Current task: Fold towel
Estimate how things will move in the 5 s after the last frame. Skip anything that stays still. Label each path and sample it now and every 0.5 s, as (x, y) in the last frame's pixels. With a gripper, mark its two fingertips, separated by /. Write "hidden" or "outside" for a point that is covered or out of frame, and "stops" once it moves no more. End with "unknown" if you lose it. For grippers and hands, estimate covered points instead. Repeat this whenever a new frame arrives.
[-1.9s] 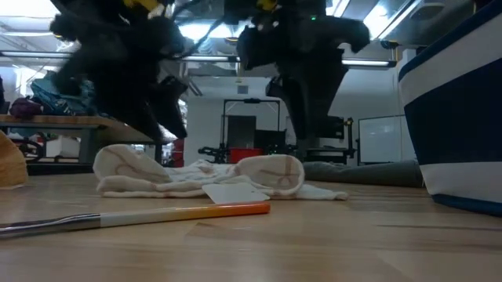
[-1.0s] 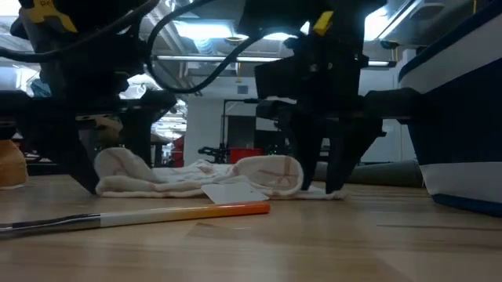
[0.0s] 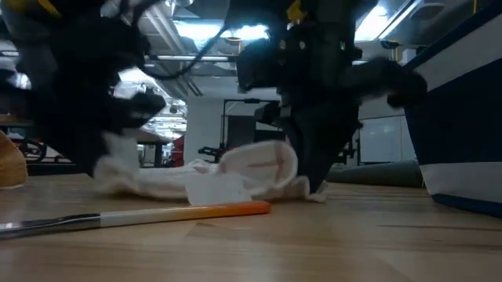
white checked towel: (209, 172) (197, 148) (191, 133) (198, 151) (199, 162) (197, 167) (193, 169) (189, 171) (190, 171) (194, 171) (178, 162)
robot's left gripper: (117, 183)/(115, 183) (100, 73)/(99, 73) (144, 92)/(143, 92) (155, 124)/(155, 124) (159, 143)/(158, 148) (166, 129)/(170, 137) (167, 136)/(168, 141) (137, 141)/(124, 140) (129, 171)/(117, 178) (131, 183)/(126, 186) (98, 174)/(98, 174)
robot's right gripper: (308, 197)/(307, 197) (315, 132)/(315, 132) (266, 107)/(266, 107) (263, 140)/(263, 140) (259, 144)/(258, 140) (260, 145)/(258, 138) (259, 148)/(256, 144) (241, 145)/(235, 140) (243, 187)/(236, 175) (242, 190)/(237, 183) (267, 188)/(267, 189)

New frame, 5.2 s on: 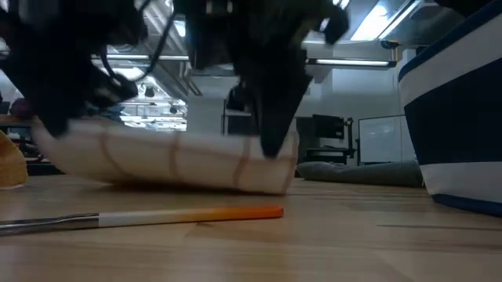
white checked towel: (166, 156) (140, 102) (135, 125) (127, 148) (122, 162) (122, 163) (122, 164) (169, 166) (216, 168) (242, 168) (237, 168)
robot's left gripper: (54, 137)/(53, 137) outside (55, 52)/(54, 52) (92, 107)/(91, 107) (102, 139)/(95, 145) (117, 133)/(111, 140) (113, 115)/(100, 117) (104, 114)/(91, 116) (104, 114)/(91, 116) (135, 110)/(129, 114) (167, 62)/(164, 62)
robot's right gripper: (277, 161)/(276, 161) (282, 39)/(281, 41) (246, 72)/(246, 72) (224, 102)/(223, 102) (220, 131)/(220, 127) (212, 131)/(212, 132) (158, 130)/(161, 134) (186, 190)/(193, 188) (259, 191)/(267, 189) (250, 173)/(258, 173) (246, 85)/(254, 90)

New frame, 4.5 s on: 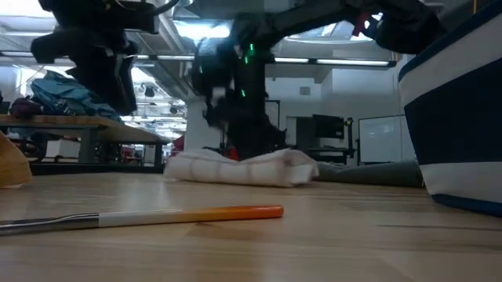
white checked towel: (242, 168) (237, 168) (235, 168) (235, 168) (235, 168) (235, 168) (234, 168) (232, 169) (231, 169) (243, 168) (259, 162)
robot's left gripper: (135, 110)/(129, 114) (167, 62)/(164, 62) (178, 57)/(175, 60) (189, 80)/(187, 78) (190, 118)/(189, 115) (187, 144)/(188, 140) (189, 169)/(192, 166) (190, 179)/(192, 177) (185, 180)/(187, 176) (201, 176)/(200, 175) (225, 165)/(225, 165)
robot's right gripper: (250, 173)/(258, 173) (246, 85)/(254, 90) (284, 39)/(290, 45) (320, 24)/(325, 29) (330, 66)/(337, 72) (310, 125)/(319, 132) (303, 147)/(315, 153) (299, 168)/(315, 175) (281, 187)/(300, 197) (280, 189)/(288, 193) (284, 180)/(285, 181)

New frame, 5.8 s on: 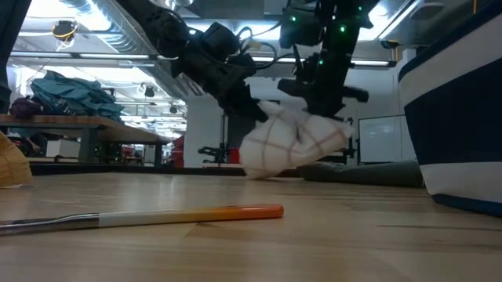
white checked towel: (290, 140) (286, 148) (281, 156) (280, 164) (284, 165) (269, 166) (261, 167) stops
robot's left gripper: (265, 122)/(265, 122) (245, 140)/(245, 140) (242, 143)/(242, 143) (238, 145)/(240, 144) (256, 153)/(255, 151) (216, 183)/(213, 182) (212, 153)/(211, 152) (202, 135)/(202, 133) (151, 85)/(152, 84) (108, 100)/(110, 98) (158, 125)/(160, 123)
robot's right gripper: (313, 135)/(314, 135) (316, 133)/(317, 133) (315, 148)/(321, 150) (311, 147)/(325, 151) (305, 142)/(319, 149) (309, 143)/(323, 150) (303, 144)/(317, 149) (294, 140)/(305, 145) (321, 126)/(326, 128) (365, 154)/(369, 155) (337, 154)/(343, 159)

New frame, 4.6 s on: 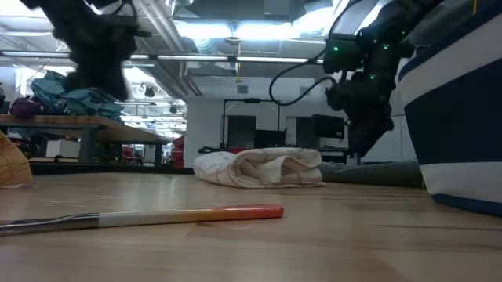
white checked towel: (260, 168) (260, 168) (260, 168) (260, 168) (261, 168) (262, 168) (263, 168) (266, 165) (269, 162) (294, 150) (325, 135)
robot's left gripper: (125, 104)/(127, 102) (158, 133)/(160, 131) (192, 152)/(194, 150) (193, 157)/(201, 148) (186, 167)/(204, 153) (198, 184)/(216, 169) (205, 182)/(222, 167) (224, 178)/(232, 170) (259, 149)/(260, 148) (278, 122)/(279, 121) (316, 115)/(317, 114)
robot's right gripper: (357, 154)/(362, 158) (333, 152)/(340, 158) (321, 147)/(328, 153) (321, 147)/(328, 153) (304, 144)/(312, 151) (303, 170)/(312, 176) (284, 179)/(294, 187) (272, 176)/(278, 183) (261, 162)/(261, 163) (284, 143)/(284, 143) (323, 135)/(323, 135)

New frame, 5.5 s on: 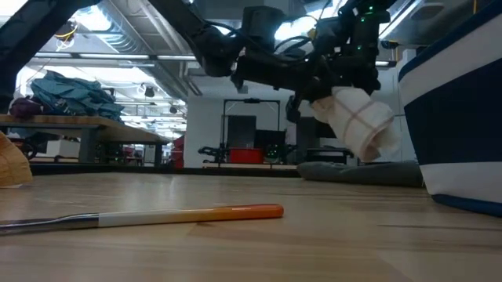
white checked towel: (356, 121) (368, 116) (380, 112) (384, 132) (384, 150) (378, 156) (373, 161) (371, 162) (370, 164) (366, 164) (362, 163)
robot's left gripper: (351, 86)/(352, 84) (372, 104)/(373, 102) (388, 75)/(389, 73) (391, 96)/(392, 94) (372, 152)/(374, 150) (352, 173)/(361, 166) (342, 157)/(350, 151) (335, 165)/(343, 159) (326, 171)/(335, 166) (326, 163)/(334, 159) (314, 159)/(321, 157)
robot's right gripper: (355, 117)/(355, 117) (375, 124)/(375, 124) (385, 116)/(385, 116) (392, 116)/(392, 116) (384, 149)/(384, 149) (387, 158)/(389, 156) (379, 138)/(382, 137) (363, 128)/(367, 130) (381, 152)/(384, 153) (388, 153)/(391, 153) (382, 145)/(385, 145)

